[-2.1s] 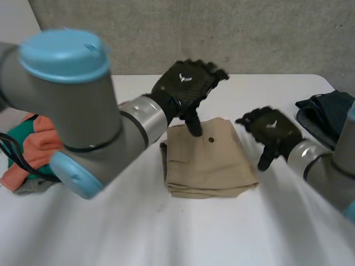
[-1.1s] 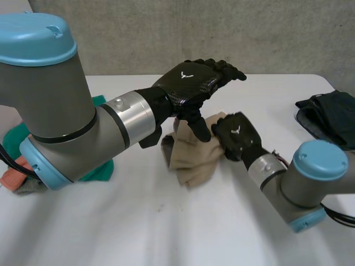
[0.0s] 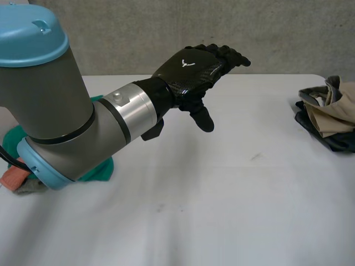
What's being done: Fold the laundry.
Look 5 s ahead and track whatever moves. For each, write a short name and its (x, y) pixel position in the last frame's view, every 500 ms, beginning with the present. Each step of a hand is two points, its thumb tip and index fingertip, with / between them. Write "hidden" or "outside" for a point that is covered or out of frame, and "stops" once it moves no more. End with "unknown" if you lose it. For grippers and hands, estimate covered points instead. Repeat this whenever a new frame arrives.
orange towel: (65, 139) (65, 139) (65, 139) (77, 125) (187, 153) (212, 161) (213, 159) (216, 149) (219, 137) (222, 125) (214, 138)
left robot hand: (210, 130)/(248, 64) (220, 124)/(265, 50) (122, 135)/(145, 88) (82, 105)/(93, 75) (184, 140)/(209, 93) (156, 174)/(172, 129) (148, 176)/(158, 149) (145, 152)/(155, 128) (141, 123)/(149, 98) (136, 94)/(144, 68) (134, 105)/(145, 75)
right robot hand: outside outside outside (287, 159)/(254, 115) (296, 150)/(271, 102) (250, 164)/(225, 123) (231, 154)/(213, 129) (242, 152)/(227, 131) (257, 154)/(243, 133) (273, 156)/(259, 134) (286, 149)/(254, 113)

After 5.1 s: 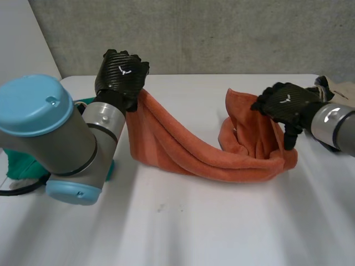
orange towel: (212, 142) (200, 132) (185, 136) (178, 139) (186, 114) (203, 98) (197, 96) (195, 131) (190, 115) (189, 91) (203, 71)
left robot hand: (134, 109)/(145, 79) (117, 86)/(126, 54) (109, 78)/(118, 42) (106, 83)/(117, 47) (91, 71)/(101, 33) (92, 45)/(99, 14) (99, 36)/(103, 11) (112, 31)/(118, 11) (118, 10)/(127, 0) (104, 10)/(115, 1) (109, 18)/(117, 2)
right robot hand: (288, 147)/(252, 108) (288, 97)/(261, 67) (313, 108)/(284, 65) (259, 128)/(234, 106) (298, 102)/(277, 82) (324, 64)/(307, 38) (297, 109)/(277, 85) (281, 164)/(245, 127) (251, 115)/(227, 83) (254, 82)/(242, 60) (289, 50)/(280, 27)

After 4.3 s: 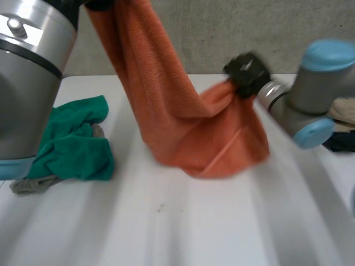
orange towel: (184, 100) (197, 79) (211, 58) (207, 117) (215, 122) (221, 124) (214, 94) (201, 60) (206, 130) (209, 136) (211, 143)
left robot hand: (102, 7)/(114, 0) (107, 15)/(116, 1) (112, 23)/(119, 3) (119, 110)/(128, 87) (109, 119)/(119, 94) (95, 117)/(107, 89) (81, 82)/(94, 65) (92, 67)/(100, 50) (104, 135)/(115, 111) (102, 129)/(113, 107) (100, 123)/(112, 103)
right robot hand: (241, 95)/(226, 73) (275, 63)/(265, 40) (310, 30)/(303, 7) (282, 126)/(269, 105) (299, 136)/(285, 115) (328, 127)/(314, 106) (348, 77)/(334, 63) (307, 72)/(296, 55) (295, 134)/(286, 115) (312, 129)/(300, 109) (329, 124)/(314, 103)

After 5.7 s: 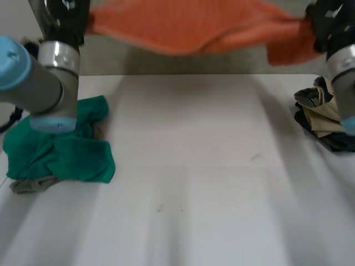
orange towel: (200, 23) (199, 145) (211, 177) (212, 179) (209, 97) (208, 72) (205, 183) (207, 155) (204, 151) (205, 151) (222, 153)
left robot hand: (82, 42)/(88, 14) (90, 185)/(108, 158) (78, 202)/(103, 172) (80, 206)/(106, 176) (89, 67)/(98, 39) (79, 95)/(90, 63) (58, 236)/(93, 199) (97, 135)/(107, 114) (108, 123)/(117, 93) (106, 142)/(119, 94) (116, 155)/(130, 104)
right robot hand: (318, 49)/(308, 19) (314, 159)/(296, 136) (338, 193)/(311, 167) (349, 186)/(323, 165) (349, 76)/(340, 53) (351, 76)/(346, 54) (354, 194)/(337, 173) (313, 125)/(298, 104) (296, 122)/(285, 88) (313, 152)/(298, 121) (318, 158)/(306, 140)

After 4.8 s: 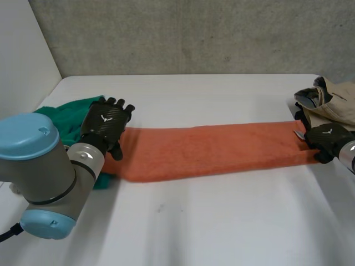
orange towel: (206, 151) (245, 156) (211, 157) (197, 157) (196, 155) (200, 156) (197, 154) (193, 161) (192, 161) (191, 162) (189, 160)
left robot hand: (118, 158)/(132, 108) (113, 151)/(126, 99) (112, 145)/(125, 90) (153, 152)/(171, 101) (158, 150)/(170, 111) (147, 153)/(158, 102) (128, 149)/(137, 94) (165, 122)/(175, 63) (175, 136)/(193, 76) (185, 149)/(211, 89) (190, 154)/(221, 96)
right robot hand: (318, 158)/(306, 140) outside (174, 176)/(140, 142) (219, 182)/(191, 141) (253, 183)/(232, 142) (256, 176)/(240, 150) (204, 166)/(180, 141) (213, 141)/(201, 85) (213, 164)/(195, 112) (213, 186)/(190, 139) (211, 190)/(189, 153)

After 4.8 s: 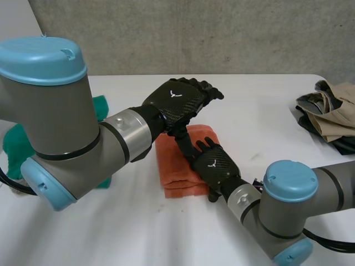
orange towel: (191, 162) (186, 157) (237, 69) (335, 86) (342, 92) (342, 95) stops
green towel: (60, 144) (60, 144) (60, 144) (60, 144) (60, 144) (60, 144) (98, 136) (136, 129) (169, 125) (180, 135) (191, 144)
left robot hand: (191, 157)/(222, 97) (188, 150)/(220, 94) (171, 116)/(200, 53) (179, 127)/(208, 64) (184, 133)/(214, 71) (191, 134)/(225, 67) (192, 128)/(217, 74) (193, 122)/(209, 81) (189, 122)/(198, 89) (161, 142)/(173, 106) (133, 162)/(148, 122)
right robot hand: (212, 199)/(187, 156) (209, 176)/(192, 149) (258, 66)/(250, 38) outside outside outside outside outside (286, 140)/(266, 90) (278, 153)/(260, 111) (270, 166)/(255, 131)

